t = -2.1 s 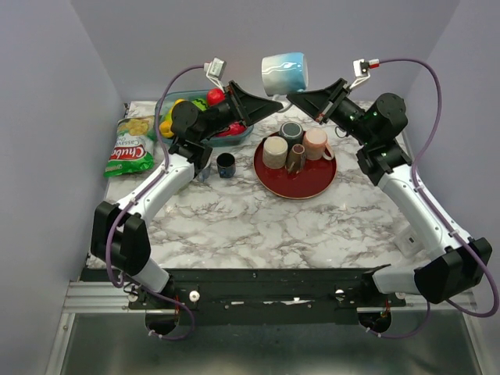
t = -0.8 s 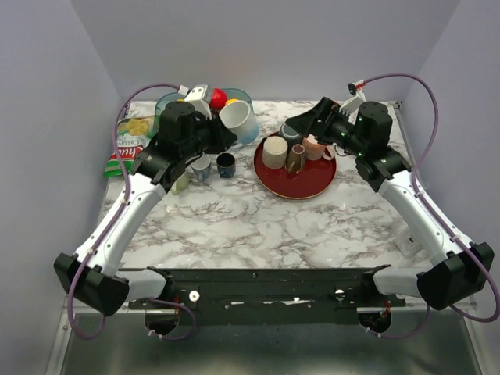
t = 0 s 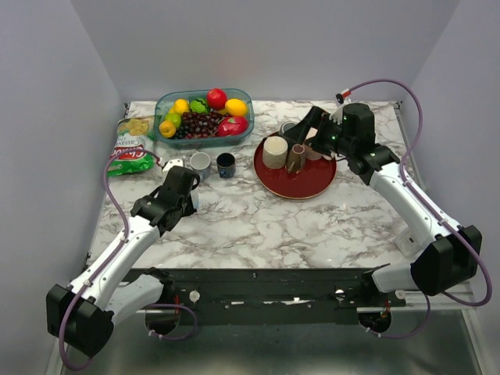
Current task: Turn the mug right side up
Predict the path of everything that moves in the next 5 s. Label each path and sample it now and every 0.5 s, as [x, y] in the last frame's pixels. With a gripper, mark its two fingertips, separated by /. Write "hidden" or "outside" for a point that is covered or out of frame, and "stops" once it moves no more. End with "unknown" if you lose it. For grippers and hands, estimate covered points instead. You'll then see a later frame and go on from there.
brown patterned mug: [296, 159] [296, 159] [296, 159] [296, 159] [296, 159] [296, 159] [296, 159] [296, 159] [297, 155] [279, 121] [259, 98]
robot's left gripper: [185, 206]/[188, 205] [188, 209]/[191, 208] [186, 214]/[192, 211] [172, 210]/[197, 199] [186, 170]/[213, 165] [206, 154]/[231, 153] [207, 151]/[233, 151] [207, 152]/[233, 152] [210, 152]/[235, 152] [230, 132]/[252, 135] [244, 126]/[263, 127]
robot's right gripper: [285, 133]/[304, 141] [286, 132]/[306, 140] [288, 139]/[308, 147] [288, 145]/[309, 154] [290, 153]/[311, 156] [286, 155]/[303, 159] [293, 159]/[303, 162] [298, 163]/[298, 163] [303, 162]/[303, 162] [287, 127]/[287, 127] [262, 108]/[262, 108]

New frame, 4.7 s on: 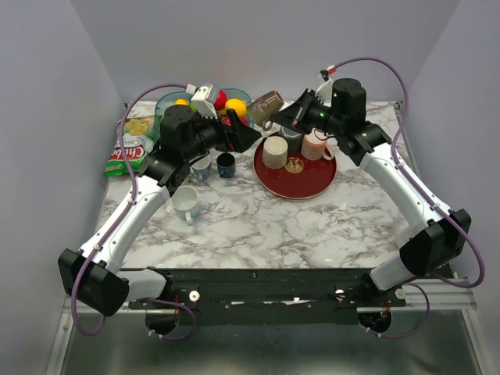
brown patterned mug: [266, 107] [254, 91] [255, 88] [256, 87] [260, 90] [262, 93] [248, 114] [223, 157] [211, 198] hidden [209, 191]
robot's left gripper: [240, 130]/[260, 133] [247, 119]/[264, 119] [251, 108]/[260, 106] [252, 106]/[258, 104] [254, 107]/[257, 105] [256, 107]/[256, 107] [244, 122]/[244, 122] [215, 184]/[215, 184] [209, 204]/[209, 204] [203, 200]/[214, 199] [200, 181]/[224, 178]
robot's right gripper: [272, 118]/[272, 118] [261, 104]/[261, 104] [260, 101]/[260, 101] [260, 101]/[260, 101] [260, 106]/[260, 106] [262, 113]/[262, 113] [267, 121]/[281, 130] [286, 134]/[308, 142] [285, 141]/[308, 149] [287, 148]/[310, 156] [281, 157]/[304, 164]

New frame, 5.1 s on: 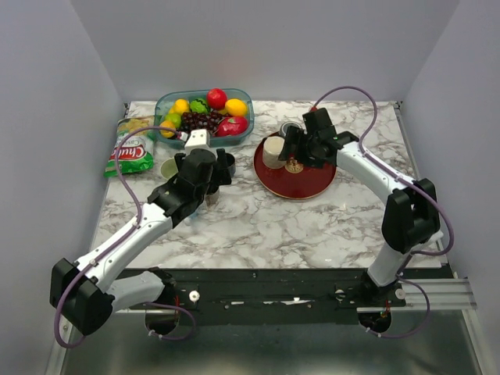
pink mug: hidden [316, 145] [316, 145] [313, 145] [310, 145] [312, 148] [304, 108] [296, 79] [293, 69] [298, 67] [291, 83]
robot's left gripper: [201, 171]/[227, 169] [210, 165]/[237, 165] [213, 166]/[239, 168] [214, 167]/[240, 169] [214, 165]/[240, 166] [216, 164]/[242, 166] [237, 132]/[262, 137] [274, 108]/[291, 115] [286, 90]/[292, 91] [291, 90]/[294, 90] [285, 102]/[286, 102]
robot's right gripper: [281, 158]/[304, 164] [310, 150]/[336, 149] [313, 153]/[334, 144] [311, 155]/[325, 148] [316, 153]/[319, 152] [319, 154]/[322, 153] [313, 128]/[316, 128] [304, 90]/[305, 90] [300, 91]/[300, 90] [300, 92]/[300, 92] [294, 102]/[298, 103]

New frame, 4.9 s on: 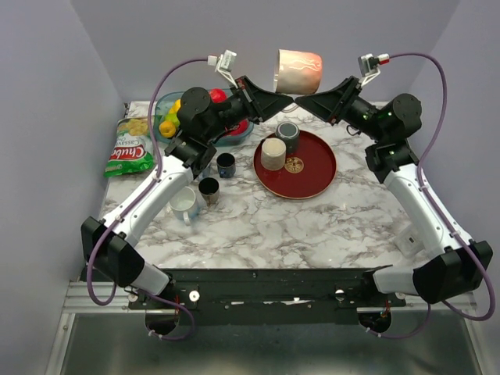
pink mug: [298, 73] [260, 122] [243, 171] [238, 181] hidden [234, 181] stops
cream mug with black handle: [273, 154] [273, 154] [273, 154] [273, 154] [273, 154] [273, 154] [273, 154] [278, 154] [288, 155] [299, 156] [303, 156]
robot's left gripper: [290, 97]/[290, 97] [253, 142]/[254, 142] [233, 191]/[234, 191] [230, 196]/[232, 197] [226, 191]/[234, 193] [222, 173]/[241, 177] [218, 165]/[239, 168] [217, 166]/[239, 169] [217, 170]/[239, 173] stops
robot's right gripper: [296, 99]/[297, 99] [298, 115]/[313, 121] [307, 120]/[328, 127] [304, 124]/[326, 132] [300, 138]/[322, 146] [266, 147]/[288, 152] [257, 133]/[266, 135] [258, 140]/[263, 141] [273, 157]/[278, 158] [292, 160]/[304, 162] [293, 153]/[315, 157]

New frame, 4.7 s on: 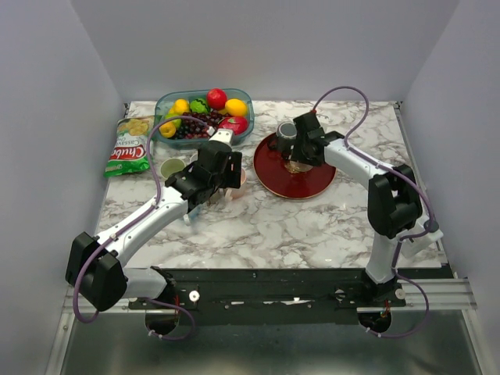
cream mug with black handle: [302, 156] [303, 157] [303, 157] [304, 159] [306, 165] [308, 167] [310, 164] [311, 162] [308, 145] [295, 103] [279, 60]
robot's left gripper: [217, 173]/[239, 175] [217, 172]/[240, 175] [217, 172]/[240, 175] [217, 172]/[241, 175] [217, 172]/[241, 175] [218, 172]/[242, 175] [218, 172]/[242, 175] [217, 172]/[243, 175] [221, 169]/[246, 173] [233, 140]/[256, 145] [258, 89]/[269, 95]
robot's right gripper: [296, 159]/[310, 163] [294, 143]/[318, 147] [293, 143]/[317, 144] [295, 145]/[319, 142] [297, 161]/[321, 156] [300, 173]/[321, 173] [302, 174]/[316, 176] [309, 171]/[310, 171] [310, 165]/[311, 165] [297, 111]/[298, 111] [281, 83]/[281, 83]

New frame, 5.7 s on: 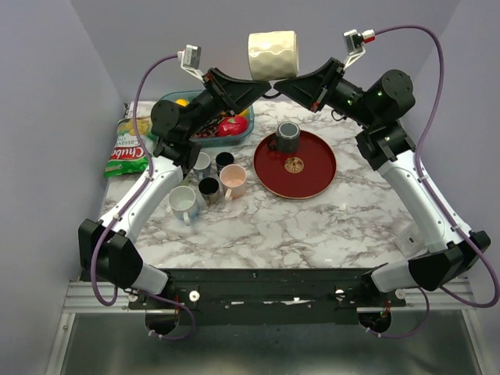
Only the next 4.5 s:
cream mug with black handle: [273, 57] [277, 55] [258, 100] [246, 153] [232, 200] [214, 224] [206, 229] stops
robot's left gripper: [268, 82]/[269, 83] [273, 83]/[273, 83] [262, 107]/[262, 107] [236, 172]/[236, 172] [223, 217]/[223, 217] [210, 238]/[210, 238] [203, 243]/[205, 243] [186, 243]/[208, 238] [178, 210]/[206, 204] [198, 176]/[228, 178]
robot's right gripper: [277, 83]/[277, 83] [277, 83]/[278, 83] [275, 103]/[291, 106] [298, 120]/[321, 128] [295, 131]/[318, 139] [294, 132]/[317, 140] [294, 138]/[317, 145] [290, 143]/[313, 151] [273, 133]/[296, 143] [275, 128]/[295, 142]

